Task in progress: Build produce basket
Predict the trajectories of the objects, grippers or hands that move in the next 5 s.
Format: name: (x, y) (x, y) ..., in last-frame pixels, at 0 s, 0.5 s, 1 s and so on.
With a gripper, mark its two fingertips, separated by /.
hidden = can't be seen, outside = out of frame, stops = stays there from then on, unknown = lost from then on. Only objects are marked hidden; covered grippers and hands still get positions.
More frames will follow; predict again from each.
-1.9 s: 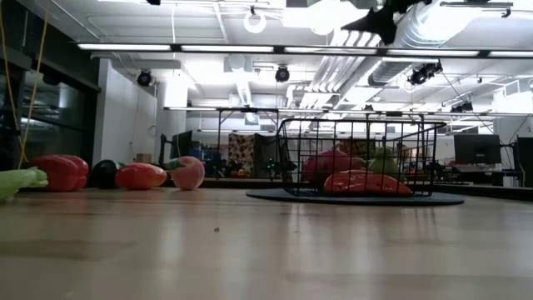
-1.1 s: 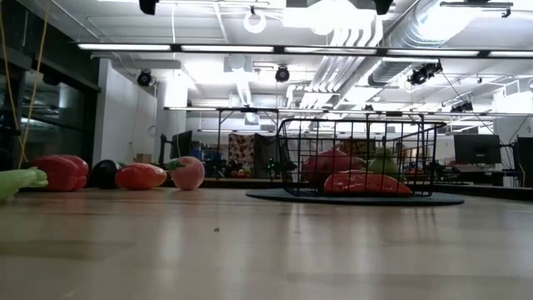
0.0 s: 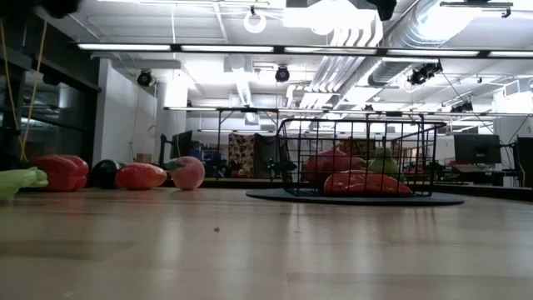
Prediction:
green celery bunch: (18, 181) (18, 181) (18, 181) (24, 173) (53, 135) (113, 49) (197, 17) (226, 14) (252, 21) (281, 31) (291, 34)
robot's left gripper: outside/(34, 45) outside outside outside outside (171, 48)/(175, 39) outside outside outside outside (288, 0)/outside
robot's right gripper: outside outside outside outside outside outside outside outside outside/(300, 13) (280, 13)/(283, 37) (272, 7)/(275, 34)

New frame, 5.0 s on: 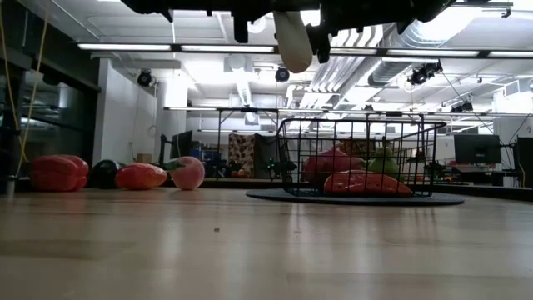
green celery bunch: (291, 34) (314, 31) (326, 47) (331, 75) (337, 99) (341, 104) (328, 83) (336, 85) (355, 99) stops
robot's left gripper: (288, 0)/outside (282, 3)/outside outside outside outside outside outside outside stops
robot's right gripper: (272, 7)/(275, 34) (282, 17)/(282, 25) (345, 35)/(346, 41) (339, 74)/(342, 80) (321, 100)/(326, 104) (326, 105)/(332, 110) (316, 93)/(321, 97) (354, 103)/(352, 105) (378, 119)/(374, 120) (385, 122)/(379, 123) (388, 122)/(377, 124)

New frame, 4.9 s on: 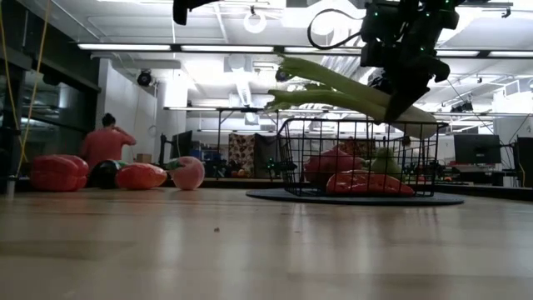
green celery bunch: (356, 101) (351, 105) (349, 108) (347, 110) (347, 113) (348, 116) (352, 133) (358, 152) stops
long red chili pepper: (368, 183) (368, 183) (368, 183) (368, 183) (368, 183) (368, 183) (361, 183) (351, 183) stops
robot's left gripper: outside outside outside outside outside outside outside outside outside (213, 0)/outside (212, 1)/outside
robot's right gripper: (388, 122)/(377, 124) (382, 118)/(371, 121) (372, 113)/(364, 117) (376, 126)/(366, 128) (374, 133)/(364, 133) (374, 135)/(366, 134) (374, 134)/(364, 133) (368, 119)/(355, 119) (334, 36)/(333, 58) outside/(325, 10) outside/(325, 4)

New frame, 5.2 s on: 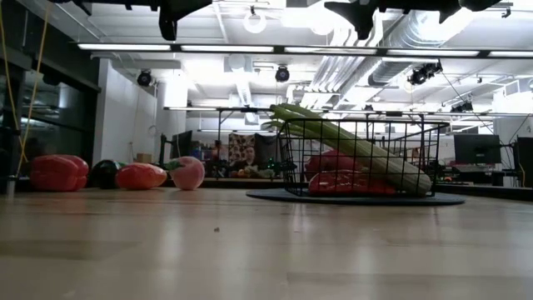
orange-red oblong pepper: (141, 177) (141, 177) (141, 177) (141, 177) (141, 177) (142, 177) (146, 172) (152, 147) (178, 71) (211, 6) (232, 11)
robot's left gripper: (212, 1)/outside (212, 2)/outside (211, 8)/outside (187, 59)/(205, 41) (139, 135)/(164, 137) (135, 166)/(160, 171) (135, 172)/(158, 177) (137, 157)/(152, 160) (179, 70)/(192, 63) outside outside

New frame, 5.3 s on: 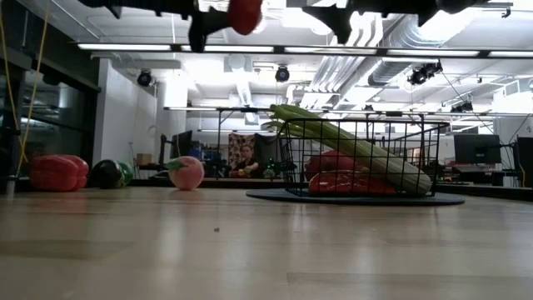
orange-red oblong pepper: (245, 13) (276, 14) (276, 17) (284, 28) (307, 26) (329, 24) (345, 29) (349, 43) (352, 57) (354, 91) (358, 138)
robot's left gripper: (250, 18)/outside (276, 23)/(280, 2) (275, 26)/(281, 5) (281, 39)/(288, 20) (281, 41)/(288, 20) (252, 43)/(259, 20) outside (194, 2)/outside stops
robot's right gripper: outside/(302, 9) outside/(283, 12) outside/(282, 10) outside/(282, 16) outside/(282, 11) outside/(305, 2) outside/(353, 7) outside/(355, 4) outside/(351, 11) (340, 85)/(341, 89) (339, 126)/(336, 130)

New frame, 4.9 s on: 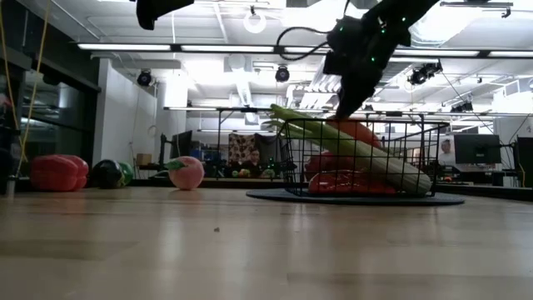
orange-red oblong pepper: (354, 136) (370, 144) (376, 144) stops
robot's left gripper: (194, 1)/outside (194, 1)/outside (194, 1)/outside (194, 7)/outside (194, 7)/outside (194, 7)/outside (193, 11)/outside (189, 29)/outside (122, 102)/(139, 98) (97, 129)/(99, 131) (70, 156)/(59, 159)
robot's right gripper: (337, 121)/(335, 124) (342, 129)/(341, 133) (344, 105)/(343, 114) outside/(339, 18) outside/(318, 24) outside/(316, 9) outside/(316, 9) outside/(316, 9) outside/(317, 13) stops

